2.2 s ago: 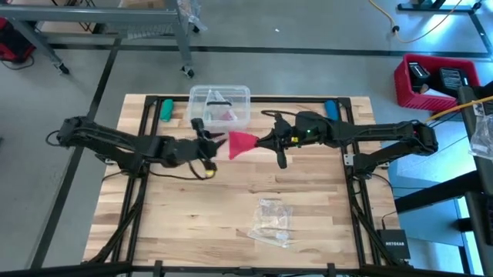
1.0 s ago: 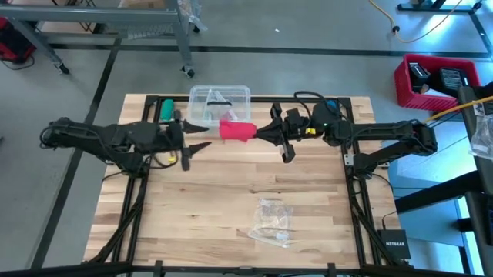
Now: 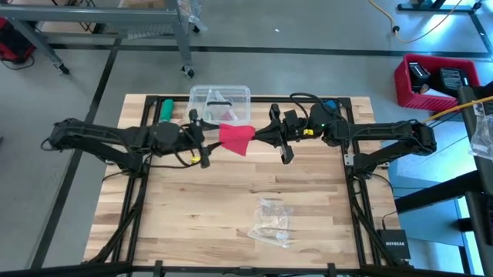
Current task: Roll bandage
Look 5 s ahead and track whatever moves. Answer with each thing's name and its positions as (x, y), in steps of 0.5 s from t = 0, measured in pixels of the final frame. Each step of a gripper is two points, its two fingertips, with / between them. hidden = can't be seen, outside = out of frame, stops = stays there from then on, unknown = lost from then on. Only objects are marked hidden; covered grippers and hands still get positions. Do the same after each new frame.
red bandage roll: (236, 138) (236, 135) (238, 127) (239, 131) (239, 135) (236, 138) (235, 136) (237, 144) (236, 146) stops
robot's left gripper: (223, 126)/(227, 139) (234, 126)/(236, 133) (240, 112)/(240, 112) (237, 117)/(237, 117) (239, 123)/(239, 124) (234, 131)/(237, 144) (222, 129)/(225, 142) (210, 126)/(214, 137) (218, 132)/(221, 143) (223, 142)/(224, 150) (223, 145)/(223, 145)
robot's right gripper: (252, 135)/(252, 135) (252, 134)/(252, 134) (255, 133)/(255, 132) (256, 138)/(256, 138) (256, 137)/(256, 136) (255, 134)/(255, 133) (252, 134)/(252, 133) (252, 144)/(252, 143) stops

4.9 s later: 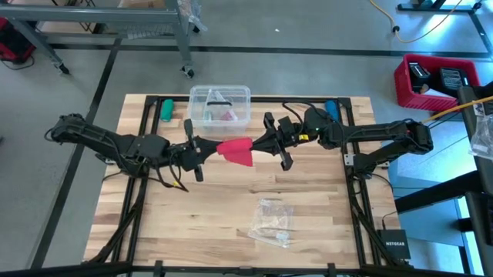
red bandage roll: (236, 150) (231, 142) (230, 135) (230, 136) (230, 135) (224, 129) (229, 133) (238, 144) (239, 142) (234, 140) (225, 135)
robot's left gripper: (223, 145)/(224, 146) (216, 136)/(216, 136) (216, 131)/(216, 132) (216, 131)/(216, 132) (216, 130)/(216, 131) (201, 118)/(202, 119) (206, 107)/(207, 108) (225, 121)/(225, 121) (228, 128)/(228, 129) (222, 124)/(222, 124) (200, 111)/(200, 111)
robot's right gripper: (249, 146)/(249, 145) (270, 142)/(269, 130) (246, 151)/(246, 141) (243, 147)/(244, 137) (237, 146)/(237, 145) (239, 158)/(239, 158) (240, 175)/(240, 174) (241, 186)/(241, 186) (240, 164)/(240, 164) (244, 173)/(244, 173) (244, 171)/(244, 171)

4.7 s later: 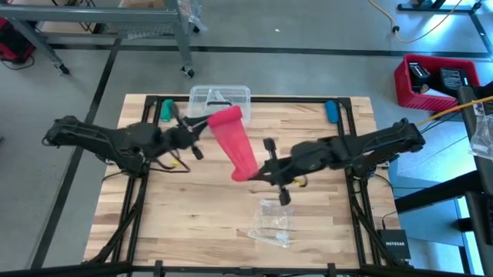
red bandage roll: (232, 140) (221, 131) (216, 135) (218, 131) (226, 130) (225, 128) (225, 127) (226, 130) stops
robot's left gripper: (212, 115)/(212, 116) (200, 123)/(200, 124) (187, 139)/(187, 140) (197, 128)/(197, 129) (210, 127)/(210, 128) (210, 128)/(210, 129) (209, 123)/(209, 124) (209, 124)/(210, 125) stops
robot's right gripper: (248, 180)/(248, 180) (246, 153)/(246, 153) (263, 121)/(263, 121) (244, 139)/(244, 139) (240, 145)/(241, 137) (250, 147)/(251, 136) (252, 146)/(253, 135) (249, 141)/(250, 129) (243, 144)/(242, 129) (234, 142)/(234, 131) (231, 140)/(232, 131)

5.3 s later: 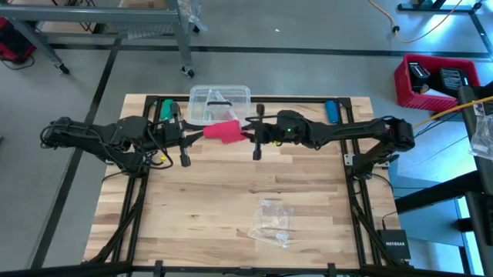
robot's left gripper: (210, 128)/(211, 129) (210, 133)/(210, 134) (206, 120)/(207, 121) stops
robot's right gripper: (233, 130)/(234, 129) (245, 125)/(245, 125) (242, 142)/(242, 142) (237, 149)/(237, 143) (245, 139)/(246, 126) (247, 138)/(247, 124) (236, 140)/(236, 127) (231, 135)/(231, 129) (234, 133)/(234, 132) (248, 139)/(249, 128) (238, 140)/(239, 129)

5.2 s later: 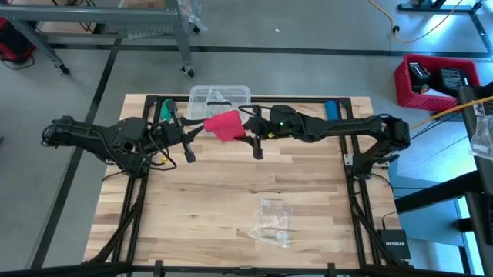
red bandage roll: (225, 125) (223, 123) (228, 125) (233, 135) (237, 139) (239, 141) (240, 142) (241, 144) (237, 150) (235, 164) (234, 158)
robot's left gripper: (210, 121)/(210, 122) (205, 118)/(205, 119) (207, 107)/(208, 108) (214, 114)/(214, 115) (227, 132)/(227, 133) (231, 154)/(231, 155) (231, 163)/(231, 163) (231, 162)/(231, 163) (228, 164)/(228, 165) (225, 165)/(226, 166) (225, 156)/(225, 157)
robot's right gripper: (233, 138)/(234, 130) (240, 139)/(240, 138) (239, 160)/(239, 160) (240, 164)/(240, 164) (239, 141)/(239, 141) (240, 108)/(240, 107) (233, 112)/(234, 108) (235, 127)/(239, 113) (231, 137)/(237, 127) (238, 143)/(243, 132) (261, 145)/(263, 132)

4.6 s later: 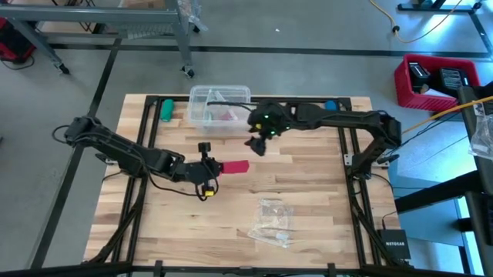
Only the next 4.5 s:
red bandage roll: (235, 167) (234, 155) (232, 144) (232, 141) (234, 143) stops
robot's left gripper: (226, 165)/(226, 166) (224, 153)/(224, 154) (220, 140)/(221, 141) (221, 139)/(221, 141) (223, 143)/(223, 144) (223, 143)/(223, 145) (223, 143)/(223, 144) (224, 150)/(224, 151) (224, 165)/(224, 166) (222, 143)/(222, 144)
robot's right gripper: (245, 144)/(249, 133) (261, 145)/(263, 131) (250, 139)/(251, 125) (244, 143)/(243, 128) (242, 139)/(242, 128) (242, 140)/(241, 132) (240, 145)/(238, 133) (241, 125)/(241, 124) (241, 126)/(241, 125) (240, 138)/(240, 137)

